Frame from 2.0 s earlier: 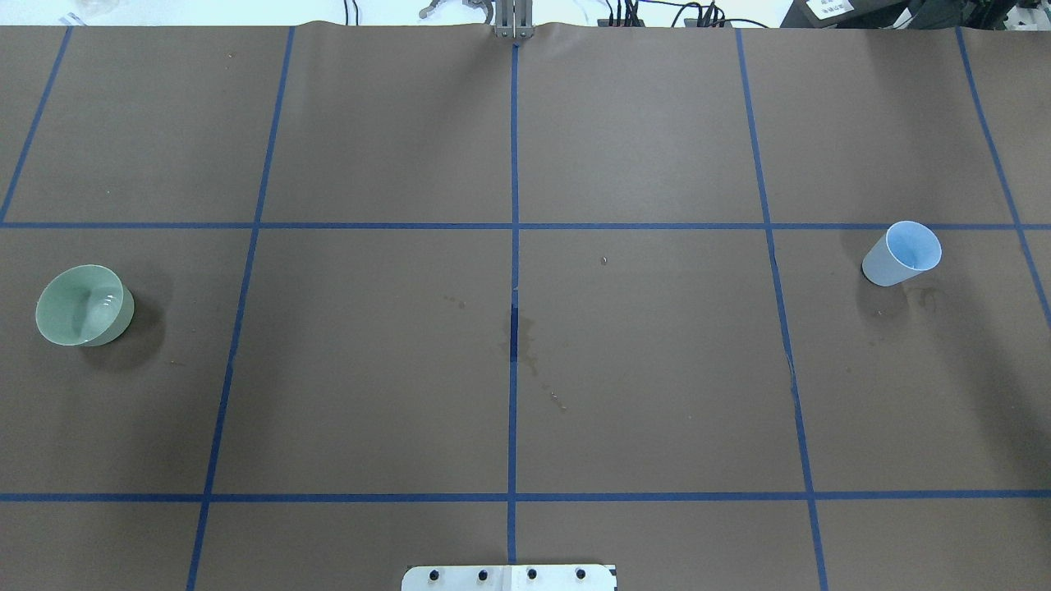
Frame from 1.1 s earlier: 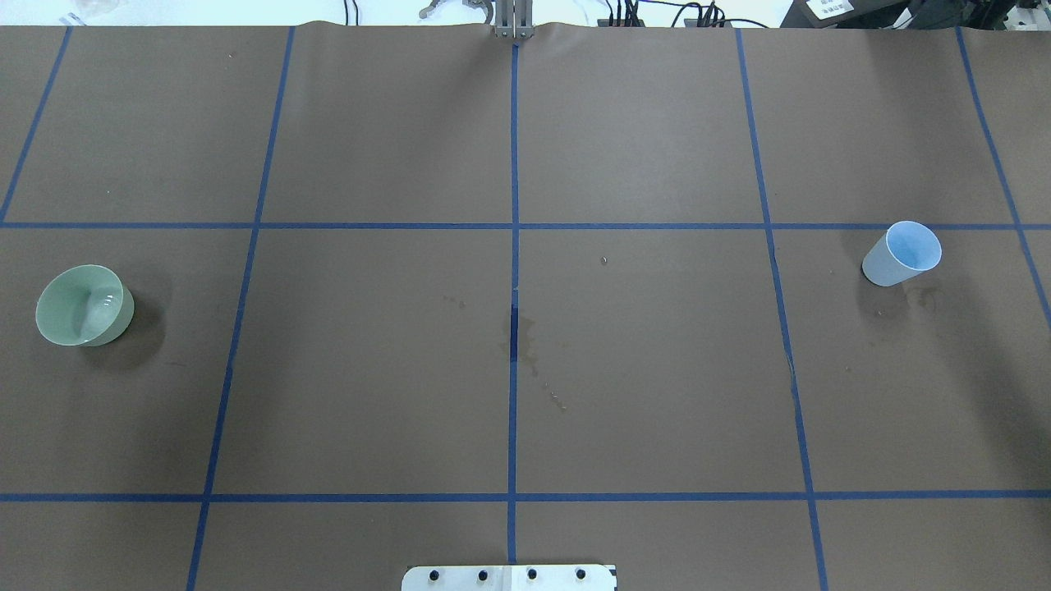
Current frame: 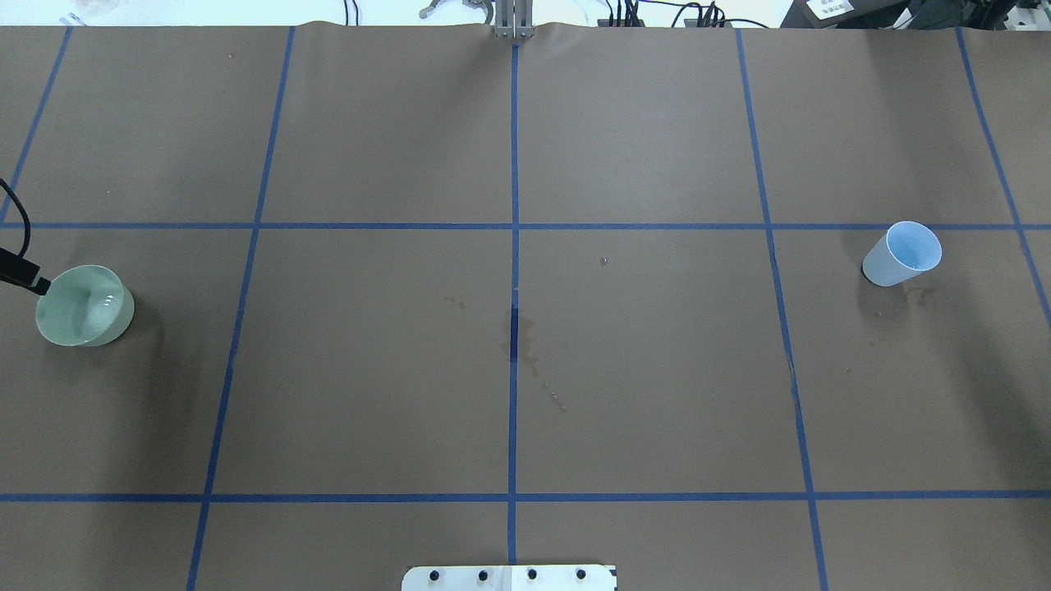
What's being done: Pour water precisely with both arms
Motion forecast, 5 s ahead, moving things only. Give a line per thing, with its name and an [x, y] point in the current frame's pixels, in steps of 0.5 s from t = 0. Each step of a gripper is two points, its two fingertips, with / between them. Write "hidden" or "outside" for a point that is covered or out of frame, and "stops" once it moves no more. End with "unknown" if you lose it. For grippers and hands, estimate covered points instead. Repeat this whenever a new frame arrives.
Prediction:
pale green bowl: [85, 305] [87, 305] [88, 305] [130, 282] [282, 261] [473, 307] [517, 340] stops
robot's left gripper: outside/[41, 286] [13, 295]/[62, 303] [46, 304]/[60, 305] [92, 284]/[93, 284] [236, 265]/[238, 264] [430, 313]/[432, 313] [475, 344]/[477, 344] [480, 346]/[481, 346] [477, 344]/[478, 344] [474, 343]/[477, 343] [455, 336]/[491, 331]
robot's right gripper: outside outside outside outside outside outside outside outside outside outside [1041, 251]/outside

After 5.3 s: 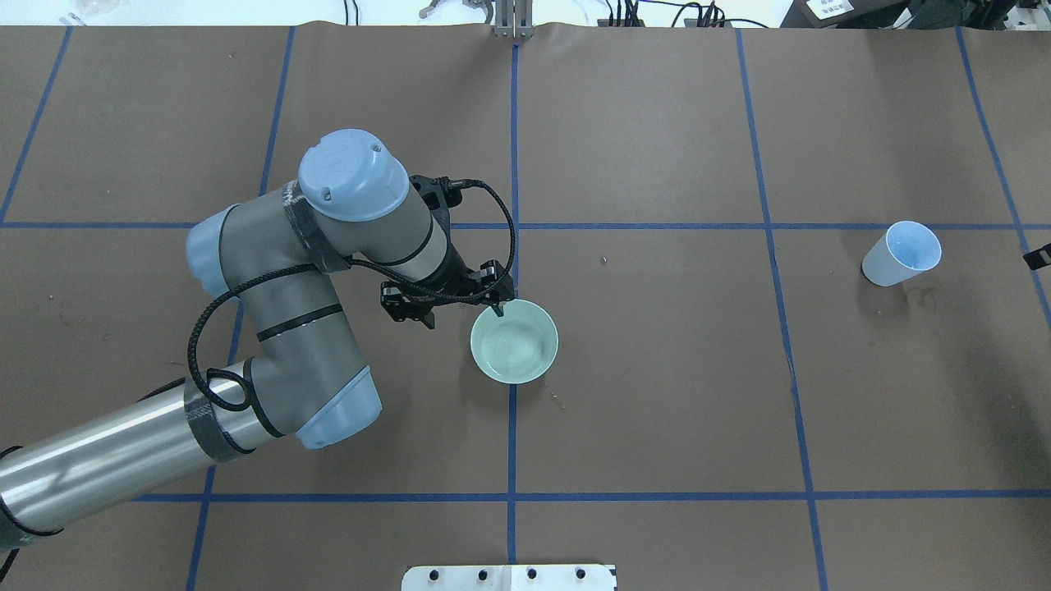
robot's left gripper: [436, 320]/[496, 310] [429, 313]/[493, 301] [428, 311]/[491, 299] [427, 308]/[490, 295] [425, 305]/[488, 292] [421, 303]/[485, 290] stops
robot's right gripper: [1029, 264]/outside [997, 286]/[1040, 264] [952, 312]/[994, 289] [927, 313]/[967, 284] [905, 304]/[945, 274] [892, 296]/[929, 266] [883, 286]/[921, 255] [880, 281]/[918, 251] [879, 275]/[918, 247] [879, 269]/[920, 242] [876, 265]/[917, 239]

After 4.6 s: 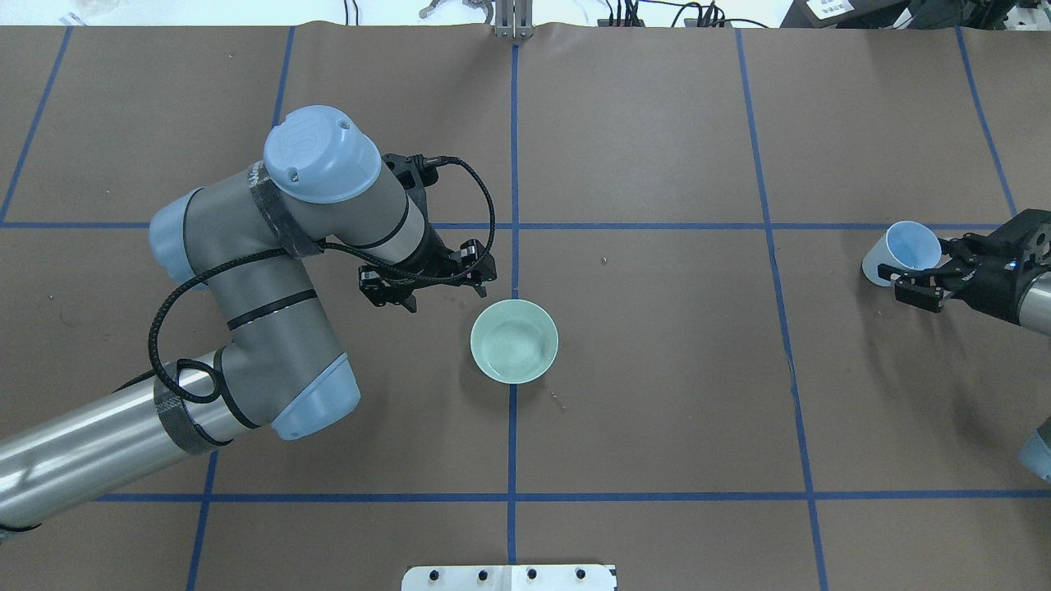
light blue cup: [902, 253] [902, 253] [900, 252] [886, 246] [833, 249] [737, 263] [642, 277] [617, 315] [592, 354] [574, 379] [559, 370]
robot's left gripper: [416, 303]/[479, 290] [415, 303]/[478, 290] [412, 304]/[475, 291] [411, 302]/[474, 289] [392, 282]/[454, 268] [307, 251]/[369, 241] [250, 223]/[312, 217] [215, 214]/[277, 211] [209, 217]/[271, 213] stops
robot's right gripper: [879, 268]/[919, 241] [876, 265]/[916, 239] [876, 263]/[914, 239] [870, 259]/[901, 238] [825, 233]/[856, 213] [760, 225]/[795, 203] [622, 291]/[660, 264] [558, 356]/[595, 325] [553, 391]/[590, 359] stops

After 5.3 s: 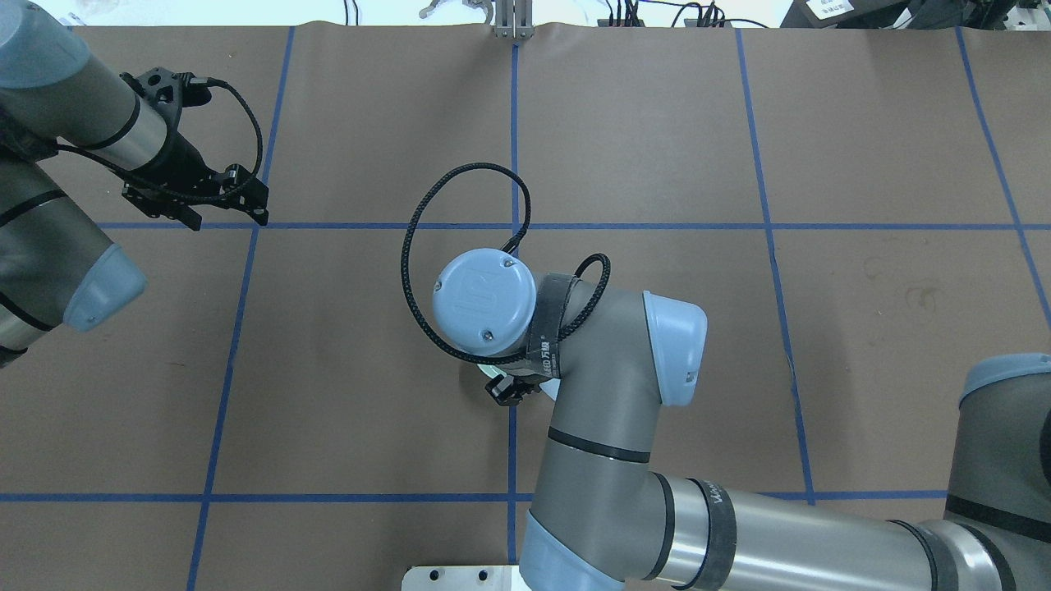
light blue cup: [550, 364] hidden hidden hidden hidden [555, 350] [550, 342] [573, 327] [640, 293] [735, 260] [821, 249]
robot's right gripper: [537, 385]/[573, 351] [538, 375]/[571, 339] [544, 374]/[574, 335] [545, 372]/[575, 332] [535, 367]/[564, 326] [533, 365]/[563, 324] [528, 361]/[561, 323] [546, 346]/[586, 311] [610, 299]/[657, 271] [700, 272]/[751, 247] [790, 254]/[838, 235]

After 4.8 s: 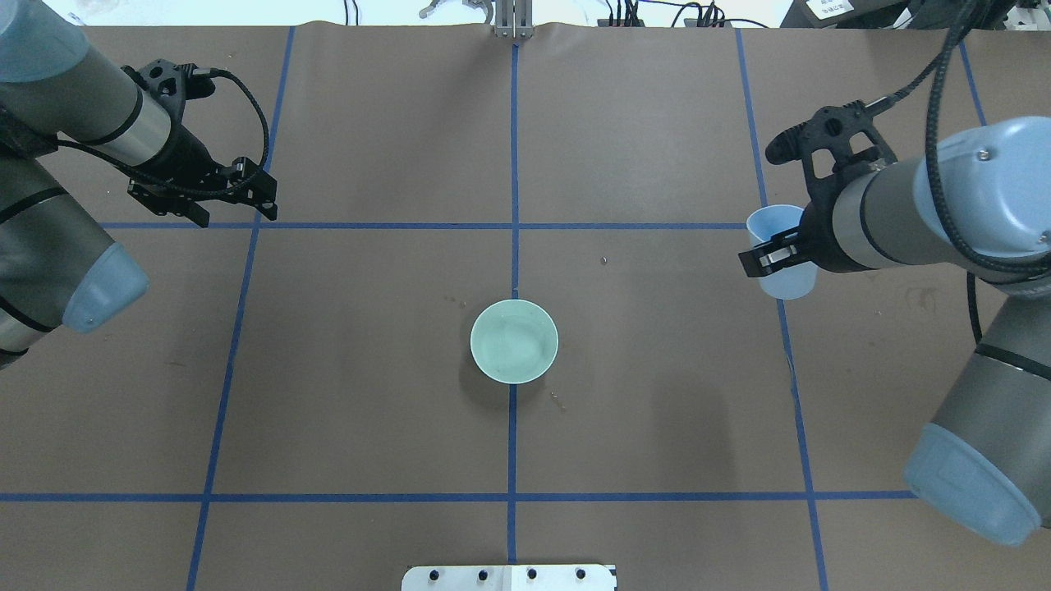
light blue cup: [782, 251] [860, 250] [926, 264] [941, 263] [925, 245] [917, 240] [918, 242] [919, 245] stops
robot's right gripper: [750, 260]/[801, 238] [831, 255]/[878, 237] [898, 271]/[936, 254] [917, 271]/[952, 254] [897, 247]/[932, 230] [893, 245]/[928, 229] [893, 247]/[928, 231] [894, 250]/[929, 234] [893, 255]/[940, 234] [901, 264]/[948, 241] [929, 284]/[974, 260]

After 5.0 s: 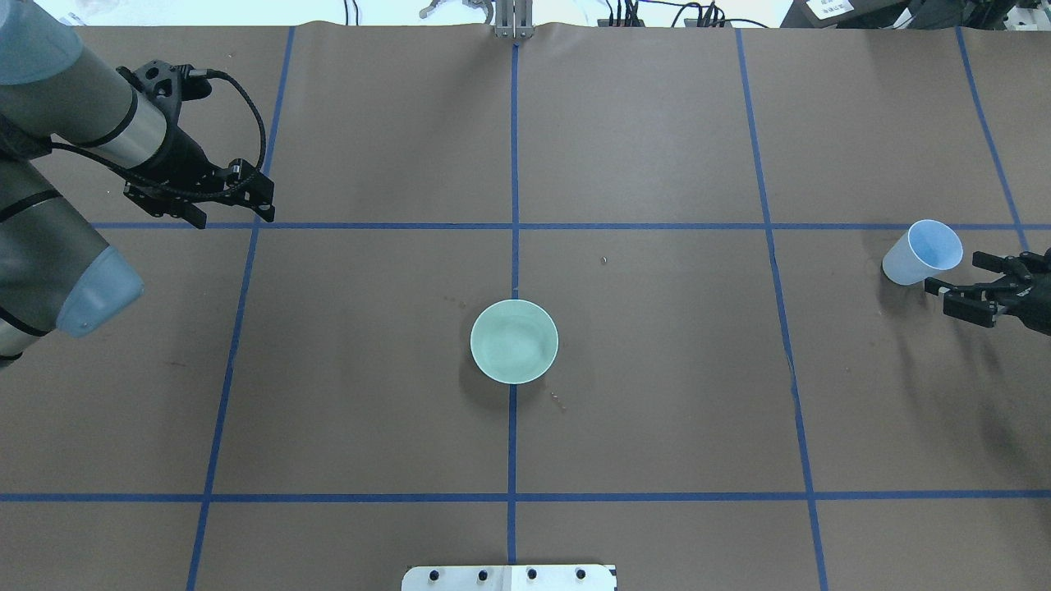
pale green bowl: [514, 341] [514, 341] [514, 341] [514, 341] [514, 341] [514, 341] [514, 341] [515, 341] [518, 332] [457, 310] [264, 280]
robot's left gripper: [207, 221]/[269, 215] [208, 221]/[270, 216] [241, 233]/[303, 225] [338, 282]/[400, 273] [413, 335]/[475, 331] [439, 343]/[495, 340] [454, 345]/[485, 344] [461, 344]/[483, 343] [475, 328]/[477, 328] [400, 272]/[401, 272] [225, 264]/[226, 264]
robot's right gripper: [931, 285]/[976, 261] [972, 300]/[1017, 276] [1017, 263]/outside [1049, 212]/outside outside outside outside outside outside outside outside

